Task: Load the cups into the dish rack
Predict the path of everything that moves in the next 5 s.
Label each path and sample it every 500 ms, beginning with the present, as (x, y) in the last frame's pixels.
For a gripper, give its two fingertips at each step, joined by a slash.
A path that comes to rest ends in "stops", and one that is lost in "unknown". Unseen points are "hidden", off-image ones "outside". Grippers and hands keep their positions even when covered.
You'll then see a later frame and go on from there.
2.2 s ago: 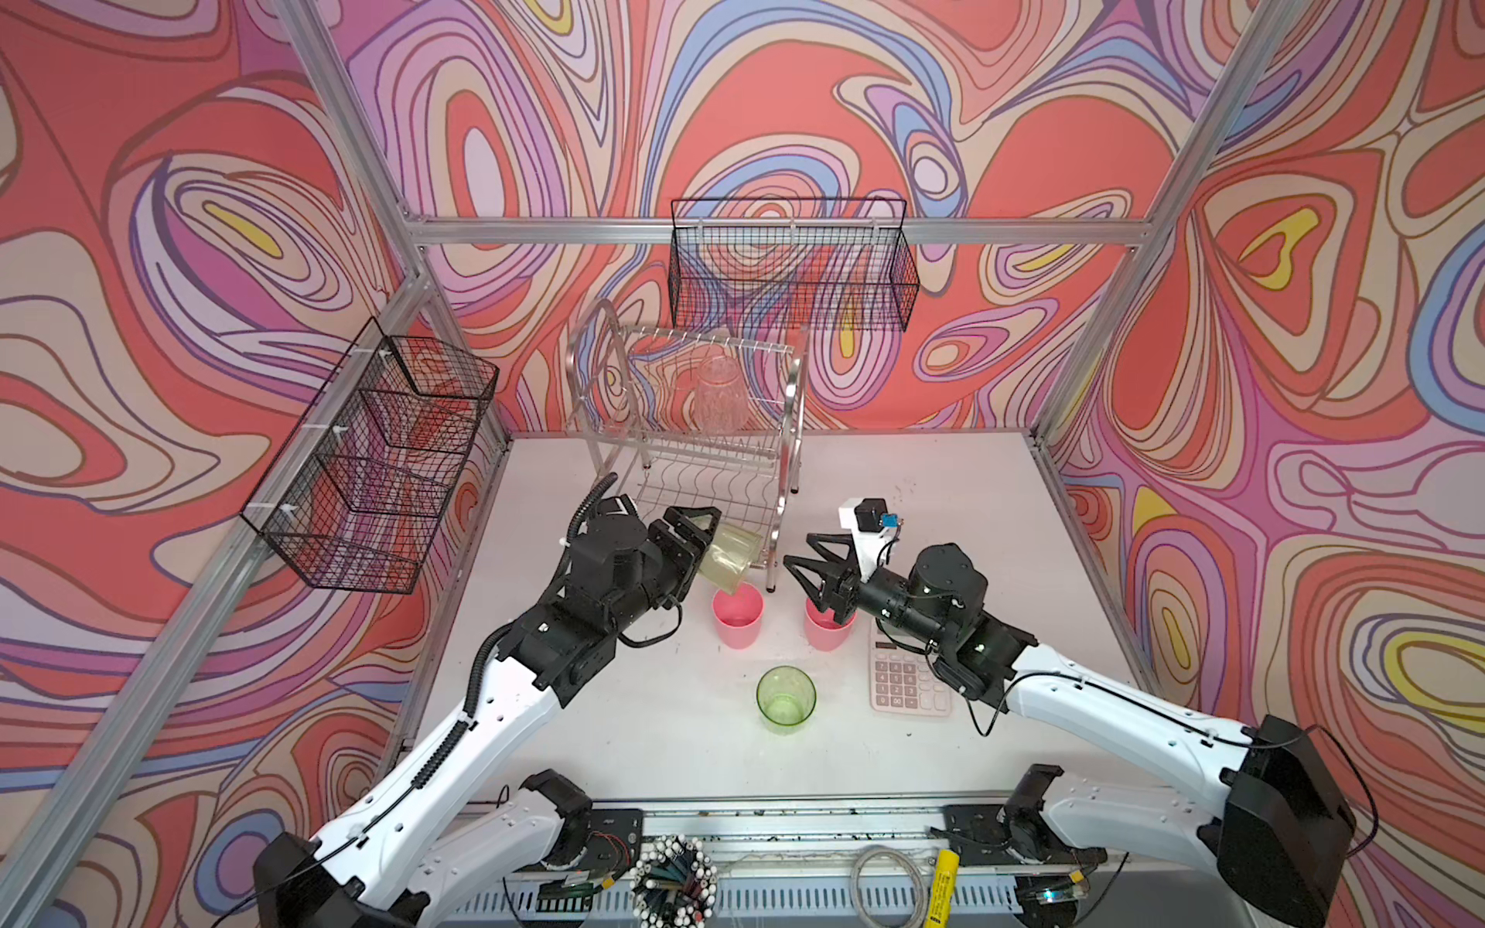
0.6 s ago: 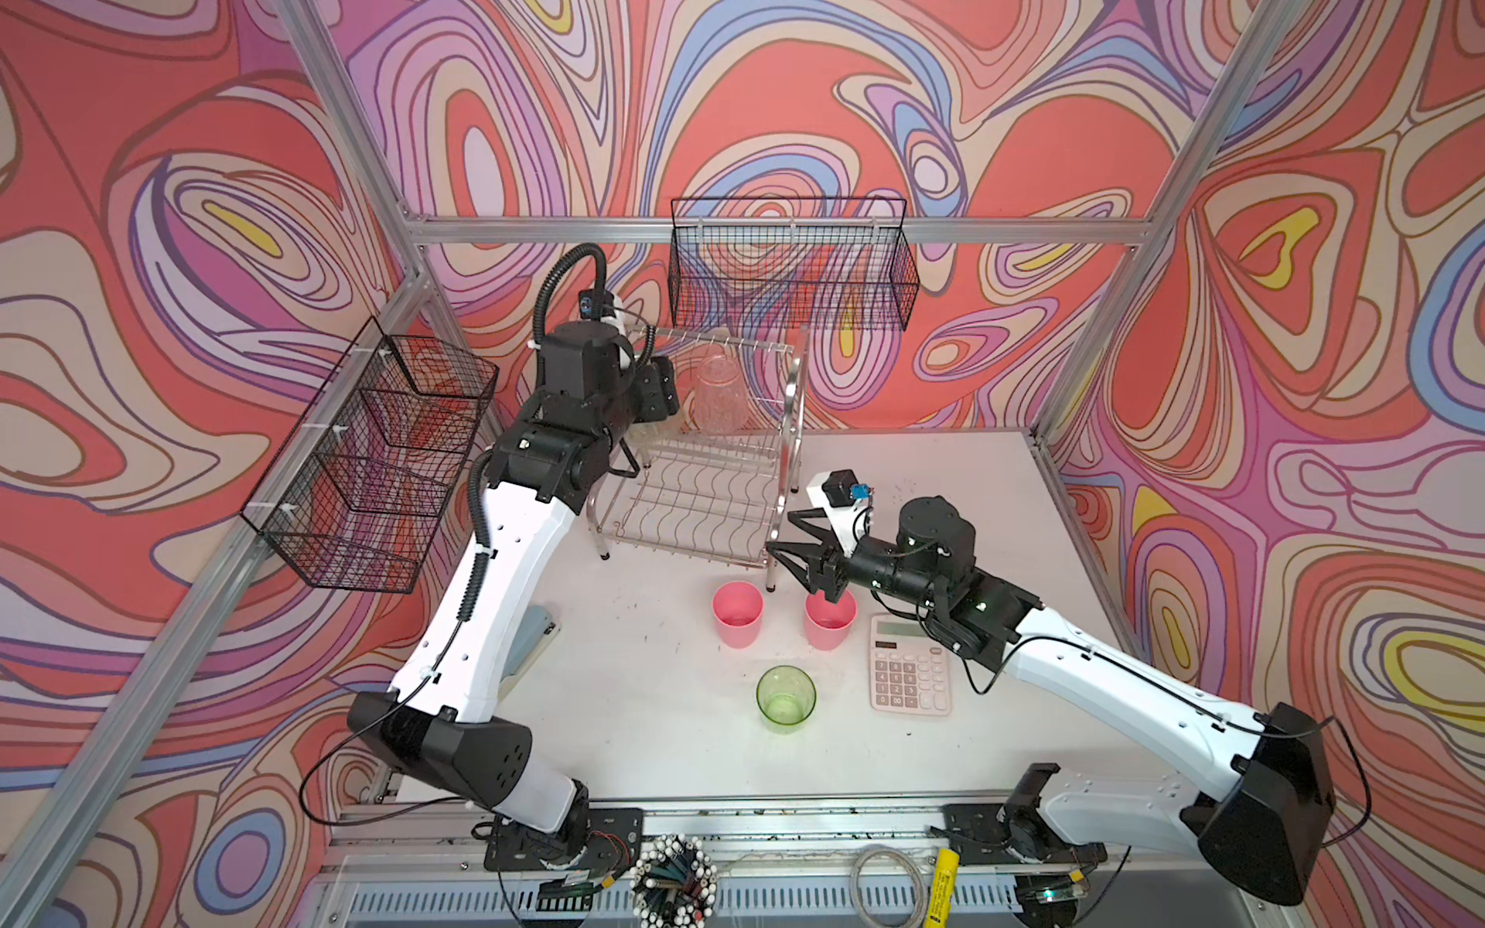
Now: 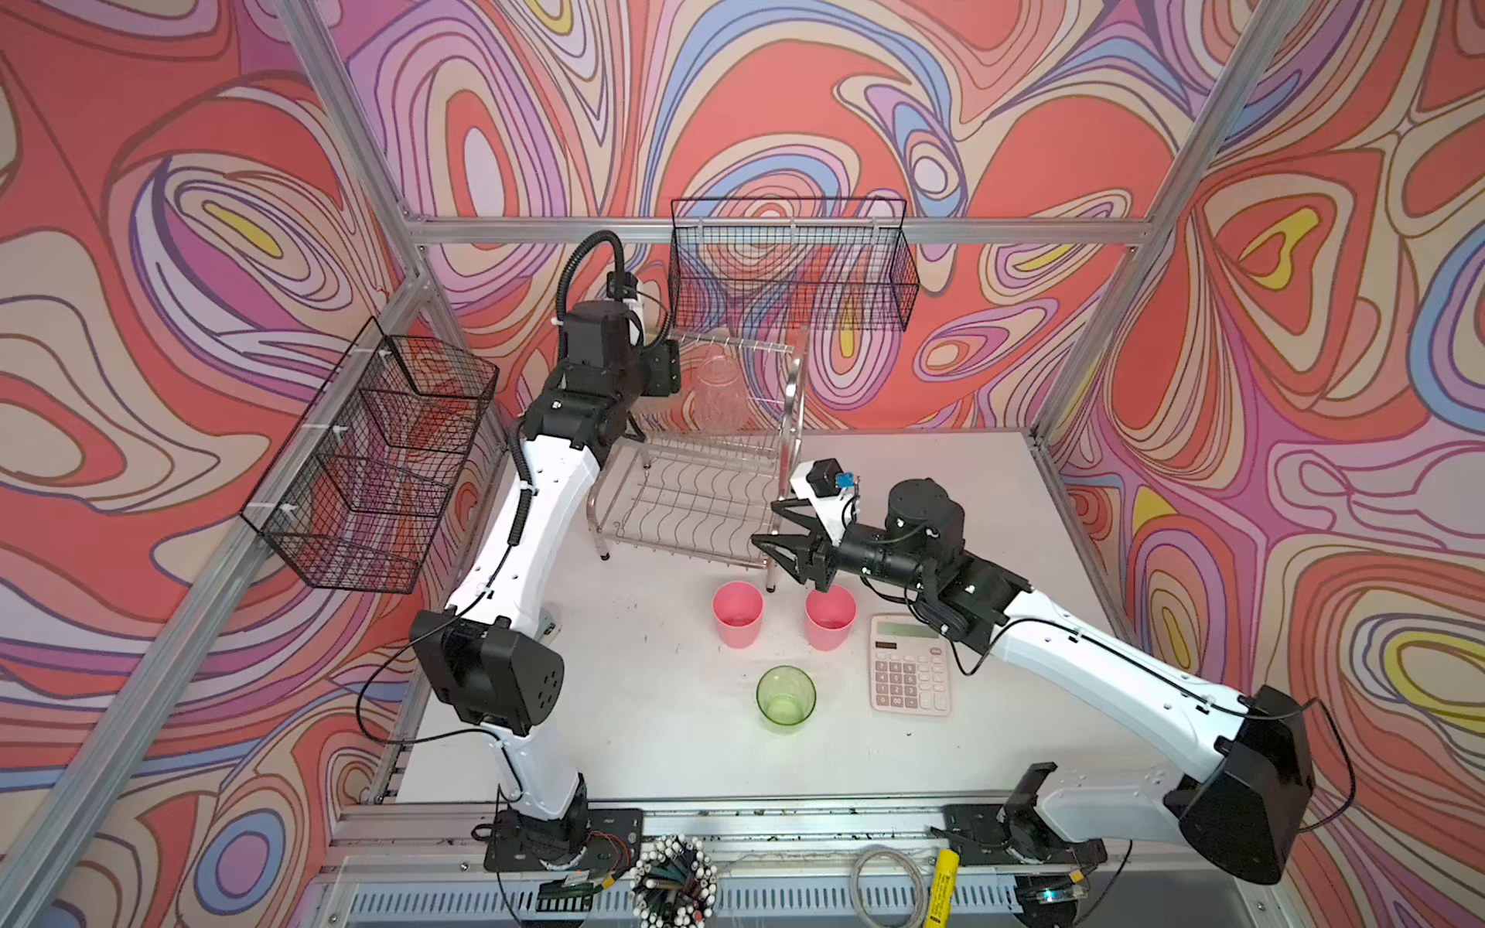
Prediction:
robot's left gripper: (627, 345)/(675, 347) (625, 347)/(671, 348) (628, 360)/(673, 361) (628, 359)/(673, 362) (621, 363)/(682, 368) (612, 352)/(675, 357) (585, 336)/(656, 338) (555, 421)/(625, 414) (539, 500)/(609, 491) (609, 534)/(672, 542) (638, 558)/(696, 572)
robot's right gripper: (753, 539)/(770, 510) (752, 536)/(770, 507) (748, 540)/(766, 511) (746, 536)/(765, 505) (746, 536)/(767, 503) (749, 534)/(771, 499) (756, 533)/(779, 498) (775, 552)/(799, 521) (791, 559)/(818, 539) (821, 585)/(849, 577) (834, 597)/(860, 593)

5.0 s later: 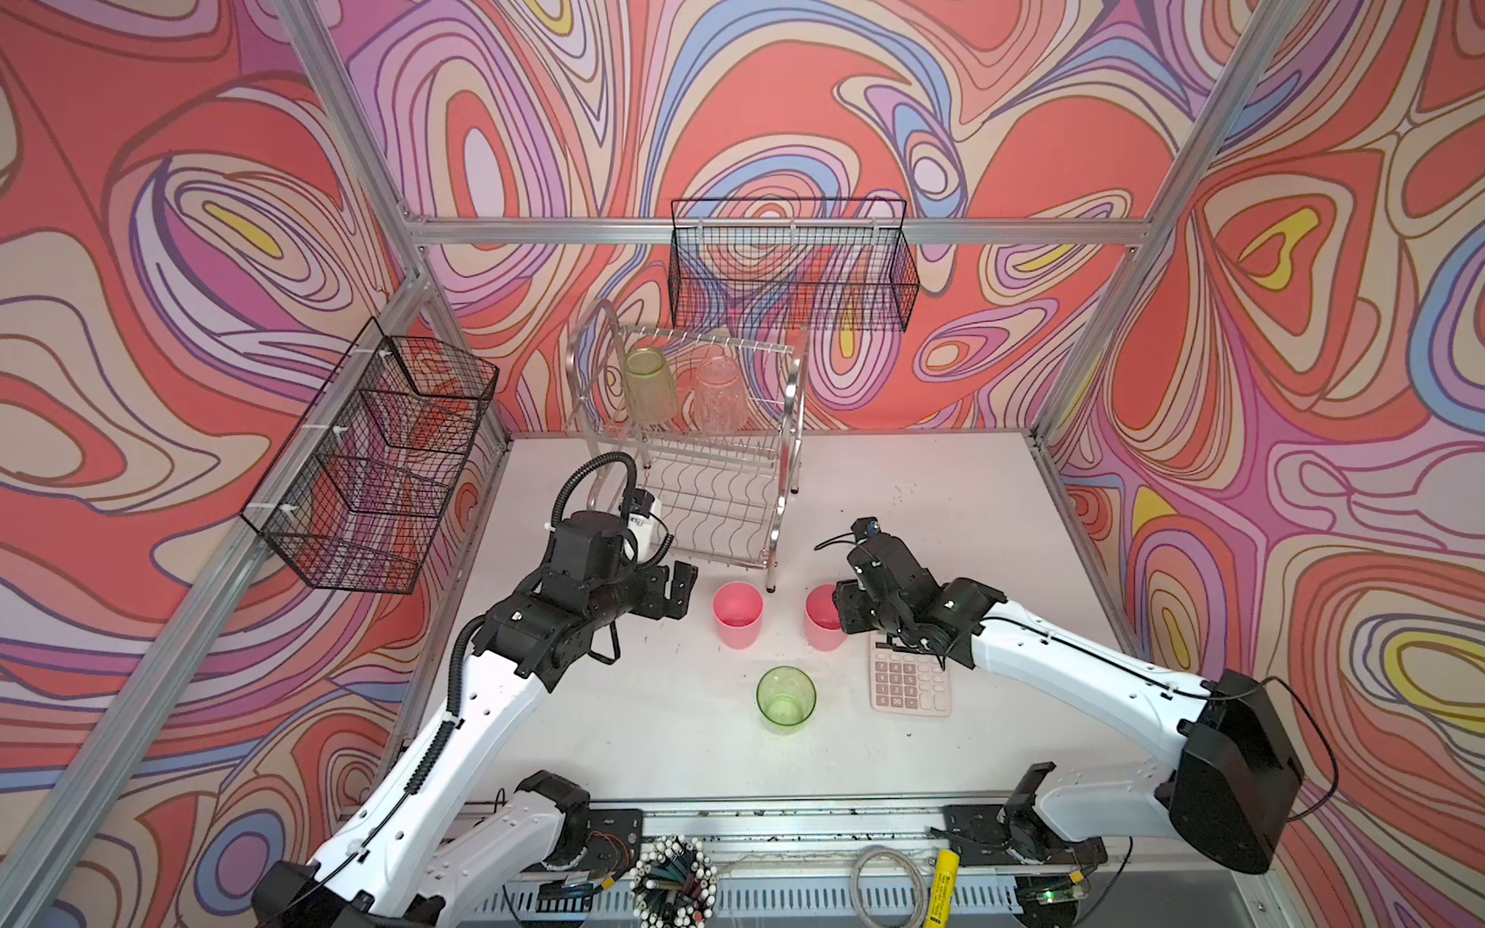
pink cup: (828, 617) (828, 617) (826, 618) (825, 616) (828, 599) (825, 575) (789, 571) (765, 565) (754, 560) stops
robot's left gripper: (638, 558)/(696, 572) (640, 559)/(698, 574) (646, 561)/(703, 578) (646, 563)/(703, 581) (649, 565)/(705, 584) (654, 566)/(711, 582) (658, 594)/(708, 578) (689, 607)/(709, 565) (716, 580)/(718, 530) (744, 573)/(744, 524) (750, 572)/(749, 525)
robot's right gripper: (834, 597)/(860, 593) (840, 603)/(857, 601) (845, 607)/(852, 606) (848, 607)/(848, 606) (855, 586)/(855, 586) (857, 565)/(858, 564) (819, 564)/(819, 564) (798, 548)/(799, 548) (790, 546)/(790, 545) (784, 549)/(784, 549) (779, 546)/(779, 546)

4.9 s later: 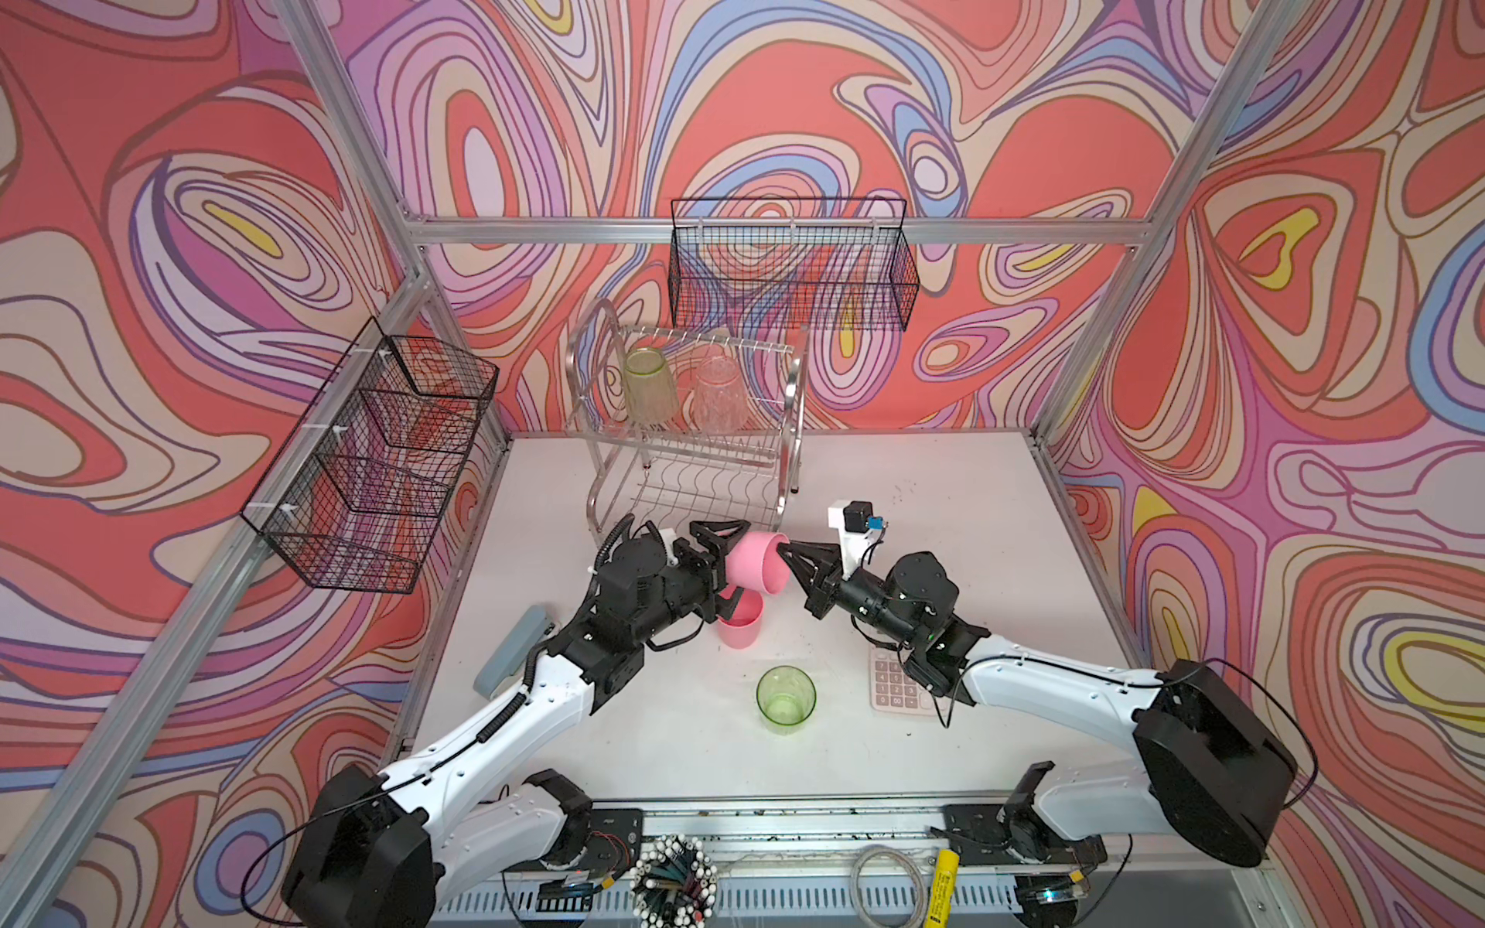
pink cup: (749, 559) (749, 559) (749, 559) (744, 557) (730, 559) (714, 553) (678, 605) (600, 650) (552, 683) (544, 693) (554, 700)
robot's left gripper: (750, 572)/(749, 525) (750, 571)/(749, 524) (752, 570)/(749, 522) (749, 565)/(747, 524) (723, 565)/(734, 529) (686, 544)/(721, 521) (677, 529)/(720, 519) (627, 539)/(675, 513) (550, 641)/(610, 603) (515, 701)/(568, 652) (538, 721)/(578, 665)
robot's right gripper: (779, 547)/(779, 546) (776, 545)/(776, 545) (774, 544)/(774, 544) (774, 545)/(776, 544) (772, 554)/(794, 538) (807, 558)/(832, 541) (824, 559)/(850, 542) (821, 570)/(848, 553) (812, 584)/(839, 565) (806, 594)/(831, 574) (806, 596)/(831, 576)

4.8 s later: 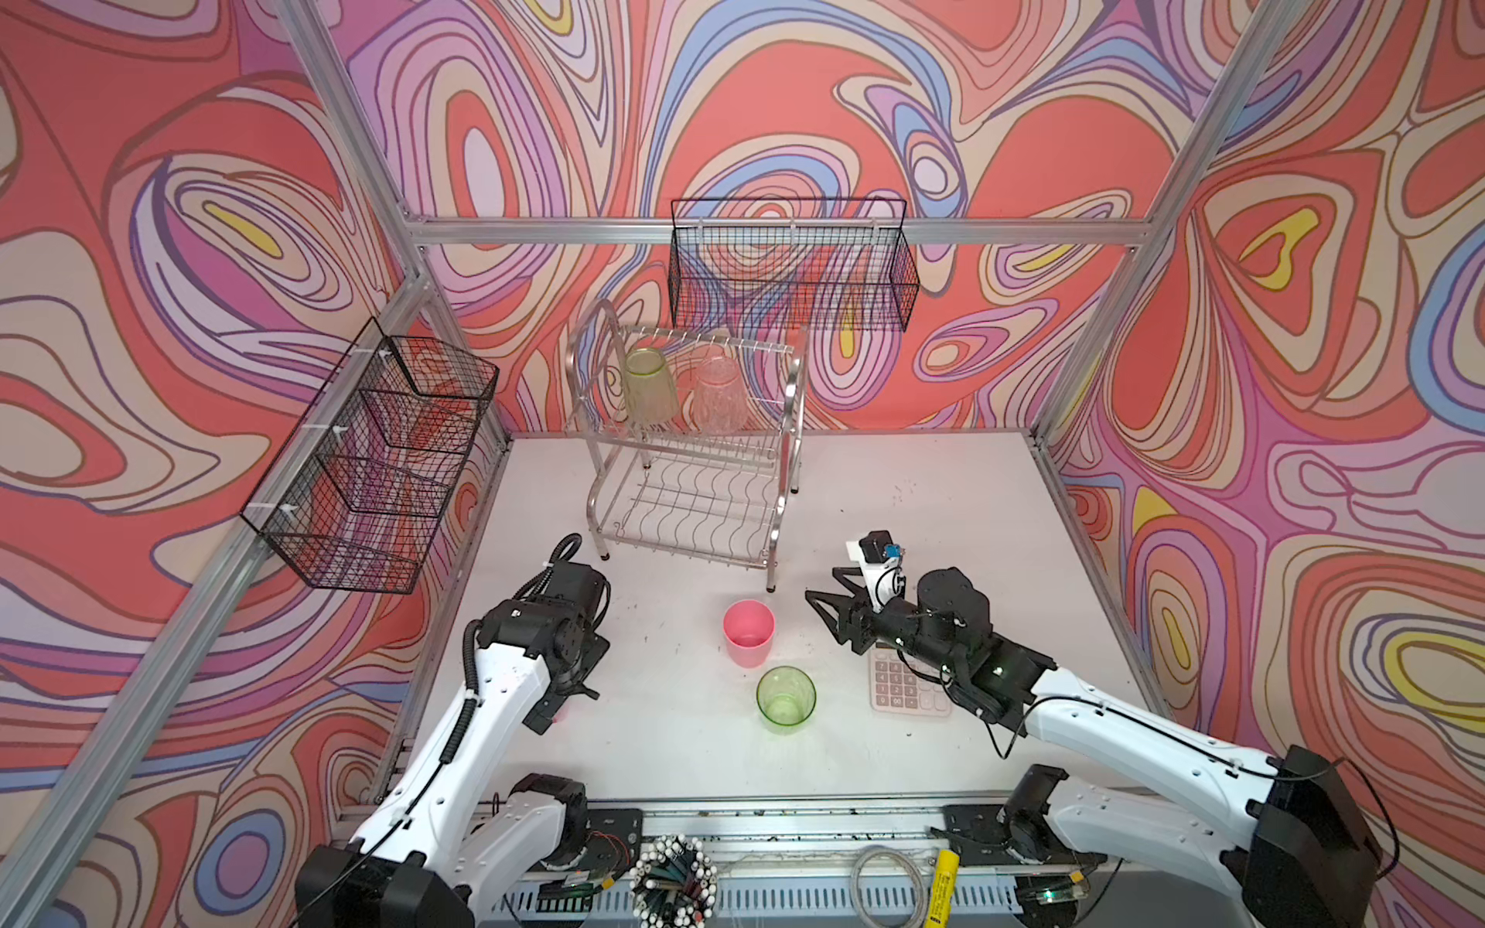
pink cup: (548, 698) (561, 703) hidden hidden hidden hidden (586, 667) (592, 657) (584, 645) (584, 624) (626, 603)
robot's left gripper: (537, 712)/(579, 658) (551, 731)/(589, 678) (577, 691)/(599, 658) (561, 686)/(579, 659) (548, 699)/(569, 665) (542, 713)/(562, 676) (566, 696)/(581, 665) (581, 670)/(589, 653) (587, 644)/(589, 640) (588, 619)/(590, 617) (630, 605)/(632, 603)

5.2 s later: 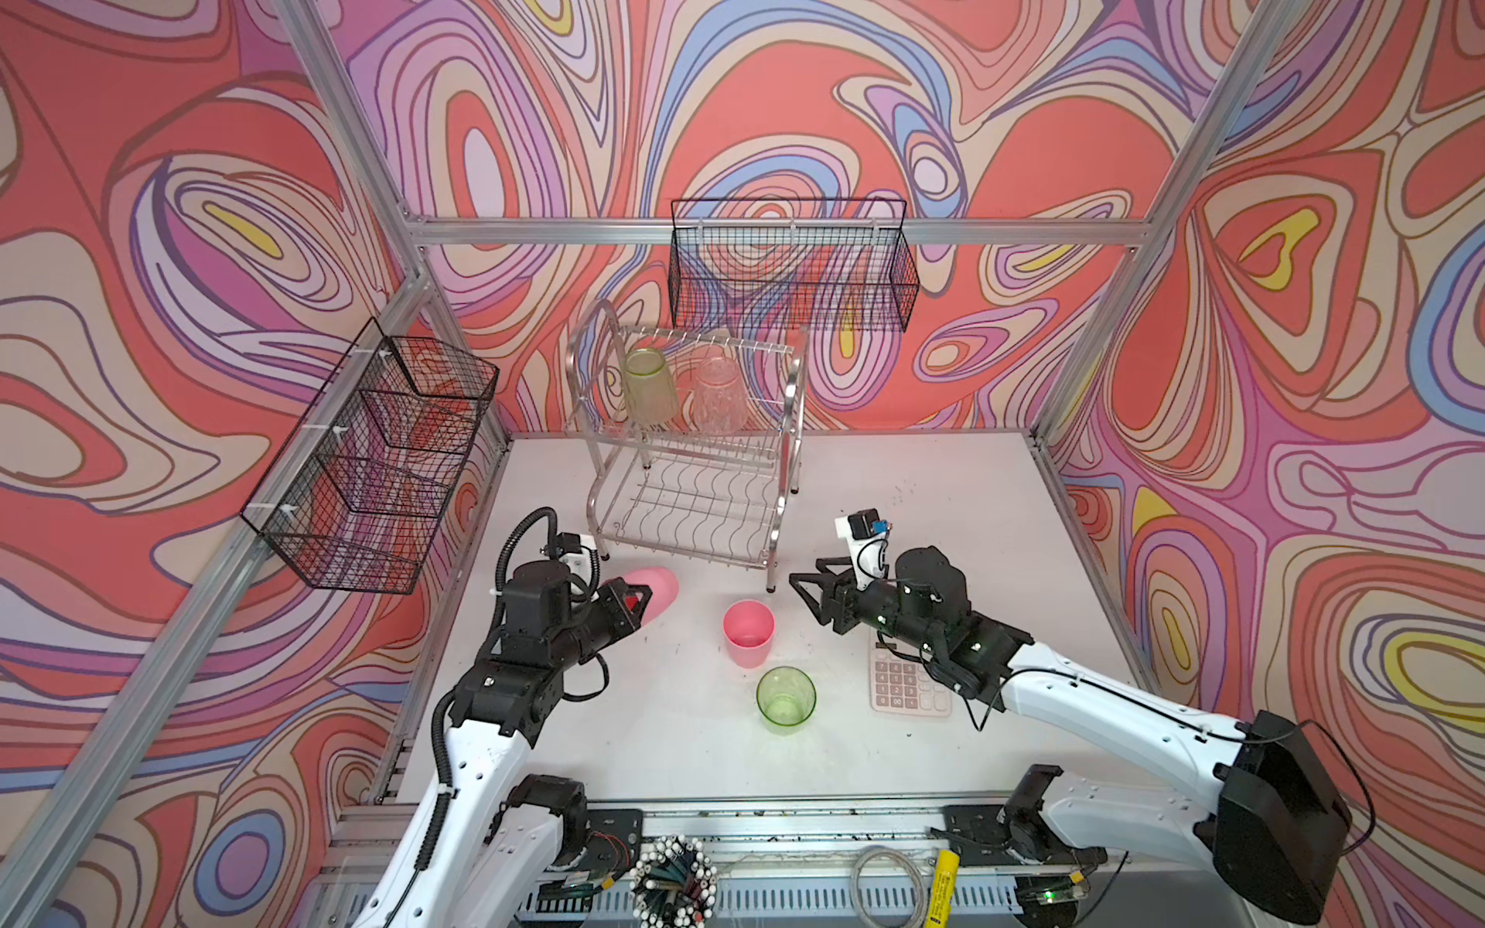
pink cup: (643, 596) (689, 536) (715, 522) (741, 532) (751, 533) (763, 534) (776, 531) (787, 527) (788, 531) (772, 553) (755, 574)
robot's left gripper: (647, 591)/(649, 590) (684, 540)/(684, 540) (701, 531)/(702, 530) (731, 546)/(732, 546) (735, 540)/(735, 540) (756, 544)/(756, 544) (769, 539)/(770, 539) (779, 538)/(779, 538) (772, 539)/(781, 541) (711, 547)/(742, 540) (631, 568)/(674, 551)
robot's right gripper: (790, 577)/(815, 565) (768, 549)/(790, 548) (768, 507)/(782, 524) (776, 492)/(782, 517) (777, 491)/(781, 519) (776, 489)/(779, 518) (775, 494)/(779, 521) (783, 497)/(787, 520) (793, 493)/(802, 512) (791, 531)/(820, 529) (724, 581)/(762, 559)

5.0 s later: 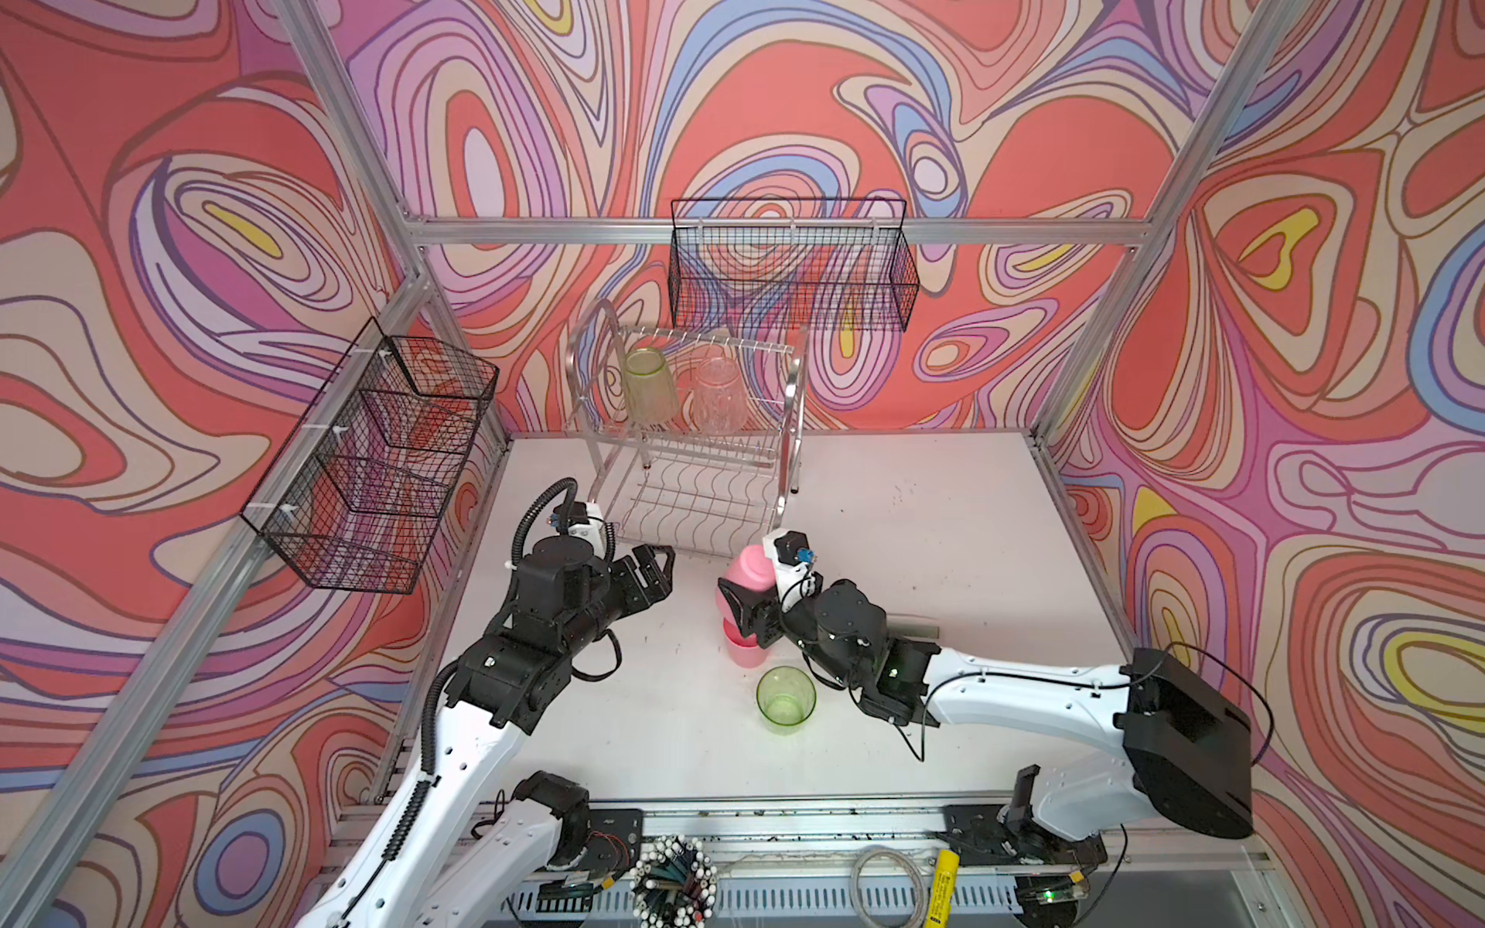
pink cup: (754, 575) (708, 561) (686, 554) (686, 534) (693, 516) (700, 513) (708, 513) hidden hidden hidden hidden
robot's left gripper: (628, 569)/(672, 551) (599, 571)/(647, 552) (583, 565)/(633, 548) (577, 569)/(629, 554) stops
robot's right gripper: (720, 580)/(758, 557) (676, 572)/(713, 546) (658, 560)/(694, 536) (668, 534)/(704, 513) (673, 519)/(708, 498) (683, 509)/(717, 491) (699, 498)/(735, 486) (706, 497)/(742, 487) (707, 500)/(744, 490) (705, 507)/(749, 494) (700, 514)/(746, 498)

